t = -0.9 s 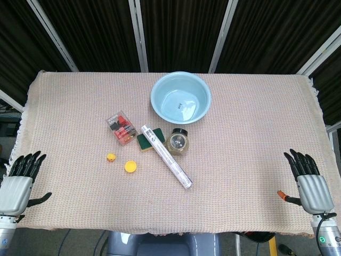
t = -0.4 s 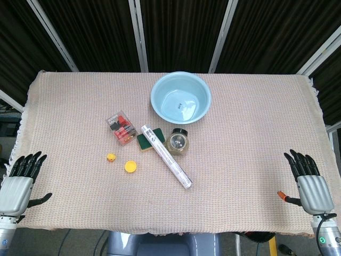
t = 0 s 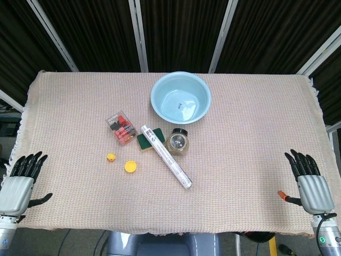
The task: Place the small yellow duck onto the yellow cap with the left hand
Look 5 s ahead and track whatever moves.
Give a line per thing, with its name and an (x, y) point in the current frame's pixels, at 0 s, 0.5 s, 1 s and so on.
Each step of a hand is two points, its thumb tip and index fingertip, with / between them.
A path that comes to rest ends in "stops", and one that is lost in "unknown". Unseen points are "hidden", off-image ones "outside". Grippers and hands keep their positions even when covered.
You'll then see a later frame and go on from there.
small yellow duck: (111, 157) (111, 157) (111, 157) (111, 157) (111, 157) (111, 157) (110, 159) (117, 157) (126, 162) (130, 165) (130, 166)
left hand: (52, 194)/(47, 155) (58, 186)/(55, 149) (88, 168)/(90, 148) (103, 164)/(105, 147) (108, 165)/(111, 150) (110, 164)/(112, 152) (111, 163)/(111, 154) (117, 162)/(118, 153) (127, 166)/(128, 157) (131, 169)/(132, 160) (131, 169)/(134, 156)

